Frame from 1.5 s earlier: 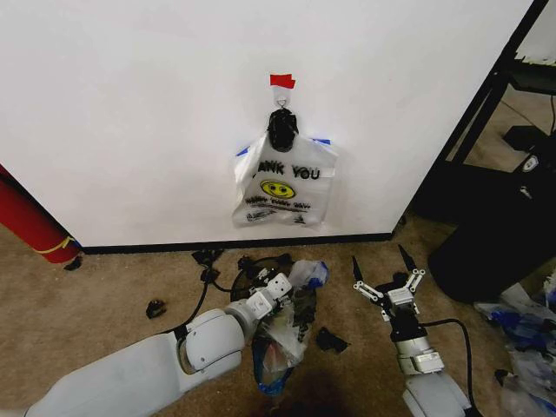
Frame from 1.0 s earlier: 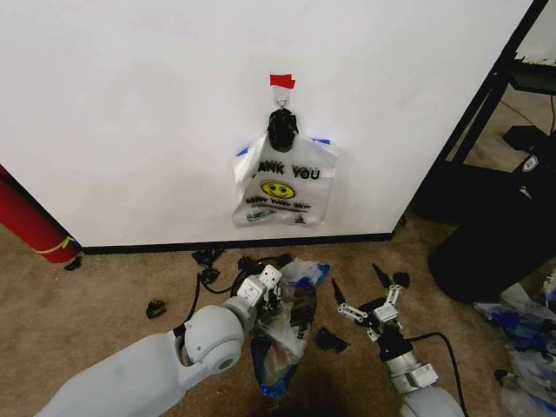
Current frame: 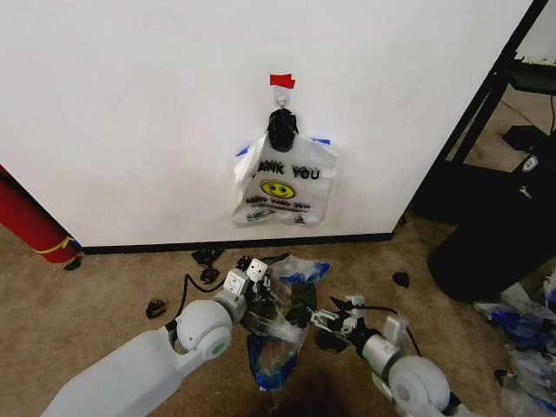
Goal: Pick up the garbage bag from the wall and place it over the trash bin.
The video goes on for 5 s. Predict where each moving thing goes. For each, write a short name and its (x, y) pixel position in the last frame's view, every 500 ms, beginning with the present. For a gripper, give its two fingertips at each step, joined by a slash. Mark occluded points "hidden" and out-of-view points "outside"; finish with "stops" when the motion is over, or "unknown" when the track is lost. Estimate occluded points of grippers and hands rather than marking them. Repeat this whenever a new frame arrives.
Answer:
clear smiley garbage bag with blue trim: (282, 321) (283, 321) (283, 321) (285, 320) (291, 316) (293, 307) (295, 297) (300, 300) (298, 304) (296, 306) (296, 311)
red trash bin with black rim: (274, 300) (274, 300) (274, 300) (276, 300) (283, 300) (288, 298) (293, 296) (302, 299) (302, 304) (299, 308) (297, 312)
robot's left gripper: (271, 270)/(271, 271) (273, 270)/(273, 270) (272, 269)/(272, 269) (273, 270)/(274, 271) (265, 265)/(265, 265) (245, 256)/(246, 256) (255, 259)/(263, 265) (237, 243)/(261, 263) (267, 256)/(288, 291) (255, 241)/(279, 267) (259, 237)/(285, 263)
robot's right gripper: (329, 299)/(304, 302) (313, 291)/(290, 291) (310, 298)/(292, 297) (305, 297)/(300, 297) (320, 293)/(320, 293) (332, 282)/(332, 282) (325, 272)/(325, 272) (338, 273)/(338, 273) (331, 271)/(331, 271) (326, 272)/(326, 272) (325, 278)/(325, 278)

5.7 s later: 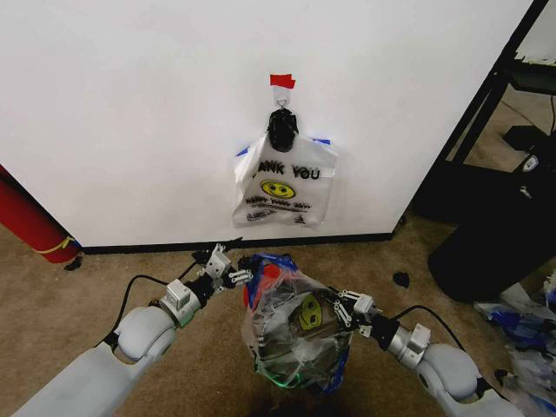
clear smiley garbage bag with blue trim: (295, 323) (302, 310) (311, 292) (328, 261) (326, 257) (326, 254) (325, 252) (316, 258) (314, 261) (310, 263) (292, 270)
red trash bin with black rim: (294, 320) (302, 307) (313, 290) (331, 259) (329, 256) (328, 253) (328, 252) (319, 259) (316, 262) (311, 264) (292, 272)
robot's left gripper: (242, 242)/(261, 259) (241, 244)/(264, 268) (235, 227)/(264, 245) (259, 291)/(289, 300) (279, 297)/(302, 302) (288, 299)/(295, 300) (281, 298)/(281, 298) (255, 289)/(256, 289) (247, 289)/(257, 294) (233, 259)/(258, 265) (281, 275)/(285, 276)
robot's right gripper: (318, 289)/(318, 289) (328, 279)/(328, 279) (346, 267)/(346, 267) (367, 255)/(367, 255) (364, 253)/(364, 253) (364, 251)/(363, 251) (364, 252)/(364, 252) (354, 261)/(354, 261) (353, 260)/(353, 260) (346, 258)/(346, 258) (327, 260)/(327, 260)

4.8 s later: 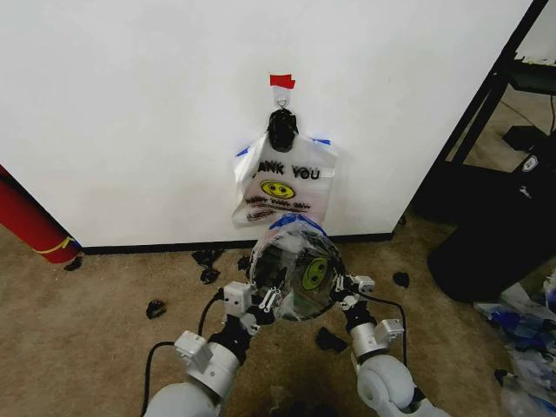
clear smiley garbage bag with blue trim: (296, 268) (285, 274) (277, 278) (274, 281) (269, 283) (265, 287) (262, 290) (263, 291) (266, 291) (269, 292) (267, 296)
red trash bin with black rim: (297, 269) (286, 276) (279, 281) (275, 284) (271, 287) (267, 289) (265, 292) (265, 293) (268, 294) (271, 294) (269, 298)
robot's left gripper: (271, 267)/(283, 270) (280, 287)/(280, 287) (275, 286)/(276, 286) (280, 286)/(280, 286) (269, 276)/(270, 276) (273, 265)/(273, 265) (272, 261)/(272, 261) (273, 268)/(273, 268) (278, 256)/(278, 256) (270, 266)/(270, 266) (261, 259)/(261, 259)
robot's right gripper: (333, 260)/(333, 260) (318, 259)/(318, 259) (314, 255)/(313, 255) (308, 262)/(308, 262) (307, 264)/(306, 264) (303, 268)/(303, 268) (298, 270)/(298, 270) (306, 265)/(305, 265) (305, 272)/(305, 272) (310, 271)/(310, 271) (305, 278)/(305, 278)

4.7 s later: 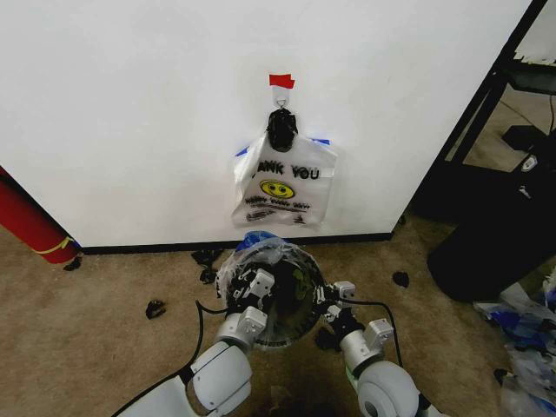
clear smiley garbage bag with blue trim: (270, 292) (265, 298) (262, 304) (265, 300) (268, 294) (264, 293) (258, 291) (268, 283) (279, 277) (289, 281) (294, 286)
red trash bin with black rim: (272, 295) (267, 301) (264, 305) (267, 300) (270, 294) (267, 293) (261, 291) (269, 284) (279, 279) (287, 281) (290, 284)
robot's left gripper: (263, 260)/(263, 260) (264, 264)/(264, 264) (255, 262)/(255, 263) (253, 264)/(253, 264) (276, 289)/(276, 289) (284, 290)/(285, 290) (276, 270)/(276, 270) (280, 281)/(280, 282) (268, 257)/(270, 259) (260, 229)/(283, 244) (226, 231)/(258, 243)
robot's right gripper: (310, 272)/(310, 272) (302, 280)/(302, 280) (301, 278)/(301, 278) (298, 278)/(298, 278) (307, 270)/(307, 270) (300, 269)/(299, 269) (296, 271)/(296, 271) (307, 264)/(307, 264) (311, 261)/(311, 261) (319, 263)/(319, 263) (327, 262)/(327, 262)

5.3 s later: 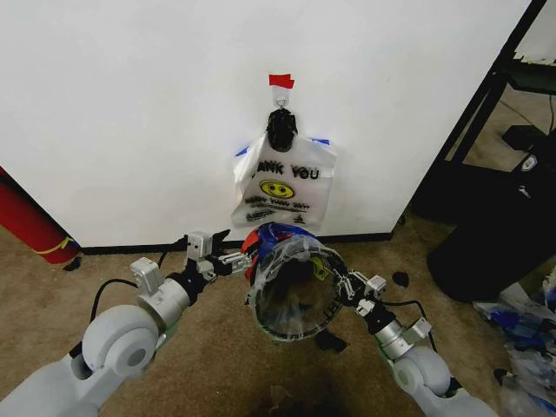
clear smiley garbage bag with blue trim: (297, 282) (301, 277) (299, 278) (298, 280) (296, 280) (292, 279) (300, 272) (306, 266) stops
red trash bin with black rim: (294, 281) (297, 275) (296, 276) (295, 278) (293, 279) (289, 279) (294, 273) (300, 267) stops
robot's left gripper: (230, 231)/(260, 240) (244, 251)/(272, 258) (252, 250)/(264, 252) (256, 249)/(256, 249) (250, 243)/(250, 243) (251, 232)/(251, 232) (221, 218)/(233, 222) (236, 240)/(258, 258) (254, 258)/(261, 270) (259, 266)/(259, 267) (258, 264)/(258, 264)

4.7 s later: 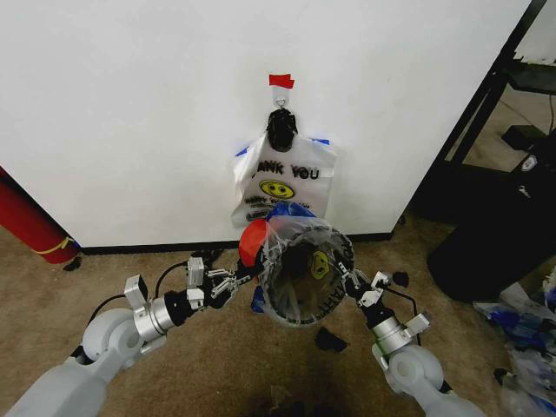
clear smiley garbage bag with blue trim: (304, 268) (303, 269) (301, 270) (301, 270) (299, 270) (293, 295) (290, 314) (289, 326) (290, 320) (297, 289) (304, 264)
red trash bin with black rim: (297, 267) (295, 269) (293, 272) (293, 271) (296, 272) (289, 294) (284, 312) (280, 324) (279, 319) (293, 287) (306, 262)
robot's left gripper: (260, 267)/(260, 268) (258, 261)/(258, 261) (253, 258)/(253, 258) (248, 256)/(253, 261) (221, 239)/(239, 250) (238, 224)/(259, 250) (234, 227)/(254, 252) (237, 237)/(257, 262) (227, 235)/(247, 258) (200, 215)/(229, 228) (218, 267)/(237, 295)
robot's right gripper: (335, 254)/(335, 254) (334, 253)/(334, 253) (332, 255)/(332, 255) (332, 255)/(332, 255) (333, 257)/(333, 257) (321, 269)/(321, 269) (318, 280)/(318, 280) (314, 285)/(314, 285) (314, 282)/(314, 283) (323, 267)/(323, 267) (346, 256)/(346, 256)

